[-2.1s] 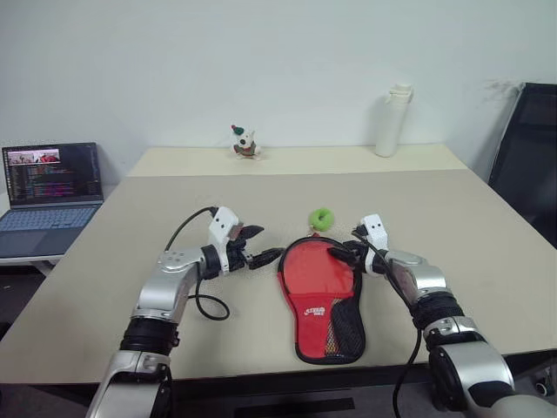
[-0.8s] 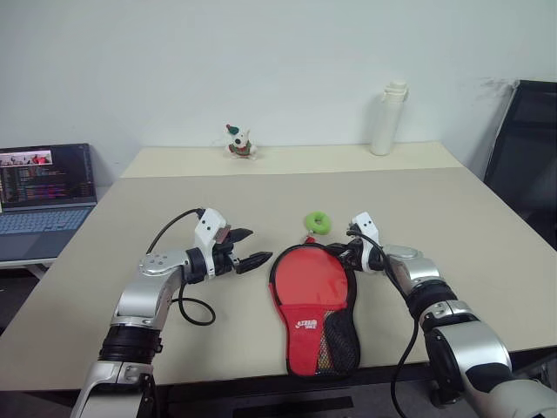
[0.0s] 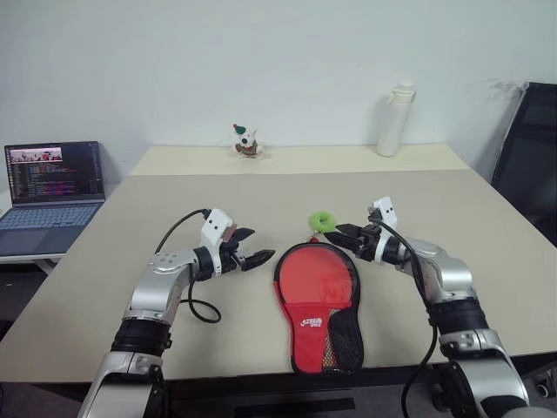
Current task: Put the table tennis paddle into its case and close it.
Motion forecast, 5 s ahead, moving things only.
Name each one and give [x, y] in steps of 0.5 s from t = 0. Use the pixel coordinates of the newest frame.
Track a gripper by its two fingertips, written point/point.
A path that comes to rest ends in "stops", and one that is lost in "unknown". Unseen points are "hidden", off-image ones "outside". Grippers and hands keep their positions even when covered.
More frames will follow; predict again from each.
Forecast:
red and black paddle case: [319, 307] [320, 307] [320, 306] [321, 306] [324, 308] [332, 322] [329, 321] [330, 321] [329, 321] [326, 320] [324, 319]
left gripper: [276, 251]/[255, 231] [287, 227]/[262, 221] [302, 239]/[281, 219] [306, 236]/[288, 223] [314, 235]/[298, 226] [330, 242]/[312, 231] [325, 233]/[305, 224] [313, 249]/[296, 228] [321, 279]/[308, 253] [324, 287]/[311, 259] [322, 289]/[310, 262]
right gripper: [324, 234]/[335, 226] [308, 258]/[320, 246] [319, 243]/[331, 232] [315, 273]/[326, 259] [310, 303]/[321, 285] [309, 306]/[322, 287] [309, 298]/[322, 280] [331, 269]/[344, 257] [346, 262]/[361, 254] [352, 268]/[363, 262] [350, 267]/[353, 264]

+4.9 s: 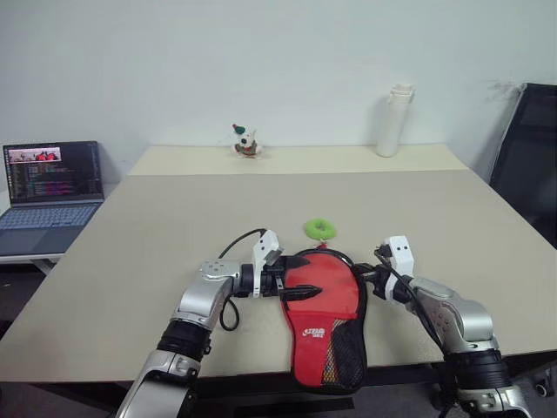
green ring zipper charm: [319, 229] [319, 230] [320, 231] [320, 230] [320, 230] [320, 231] [332, 236] [350, 244] [367, 252] [381, 271] [391, 288]
left gripper: [323, 289]/[311, 262] [322, 290]/[309, 263] [325, 292]/[312, 264] [332, 291]/[317, 264] [335, 289]/[321, 262] [334, 290]/[319, 263] [336, 290]/[321, 263] [338, 289]/[324, 263] stops
right gripper: [352, 268]/[355, 265] [343, 264]/[347, 261] [340, 261]/[348, 257] [332, 242]/[351, 236] [320, 222]/[340, 216] [319, 232]/[331, 227] [331, 239]/[337, 235] [352, 247]/[356, 243] [372, 254]/[374, 251] [386, 273]/[390, 270] [394, 291]/[402, 287]

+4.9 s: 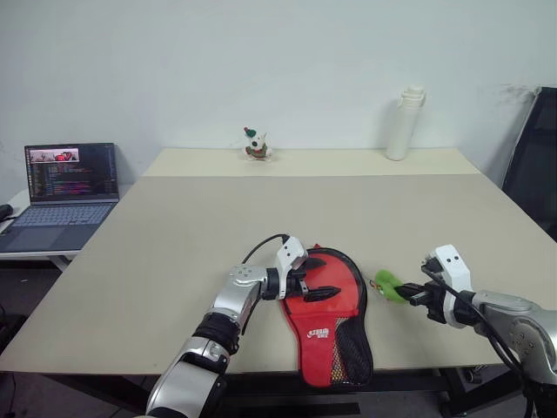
red and black paddle case: [328, 317] [327, 317] [320, 317] [324, 316] [321, 310] [319, 304] stops
green ring zipper charm: [391, 286] [387, 291] [379, 289] [384, 290] [381, 289] [378, 289] [376, 288] [381, 290] [379, 290] [378, 300] [385, 328]
left gripper: [341, 289]/[327, 263] [339, 284]/[324, 258] [315, 267]/[300, 241] [267, 271]/[250, 250] [271, 270]/[253, 249] [274, 270]/[256, 248] [282, 272]/[264, 248] [306, 274]/[291, 247] [331, 283]/[320, 254] [340, 291]/[330, 260] [342, 294]/[333, 263]
right gripper: [394, 289]/[399, 286] [390, 284]/[404, 276] [363, 235]/[377, 224] [330, 249]/[340, 239] [329, 247]/[337, 239] [328, 245]/[333, 240] [327, 242]/[331, 238] [335, 233]/[344, 227] [362, 258]/[375, 253] [375, 300]/[386, 295] [383, 328]/[392, 323]

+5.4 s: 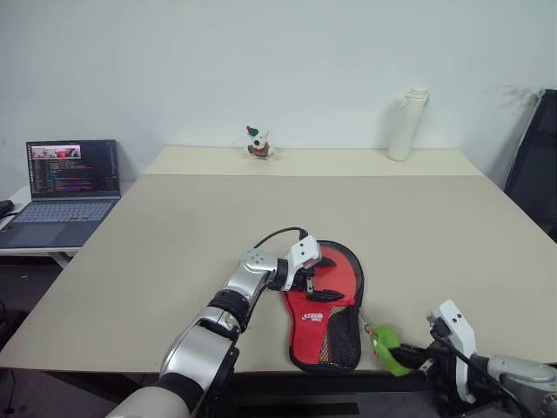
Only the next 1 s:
green ring zipper charm: [391, 350] [369, 391] [358, 398]
right gripper: [389, 351]/[396, 347] [373, 403]/[377, 398] [358, 386]/[366, 377]

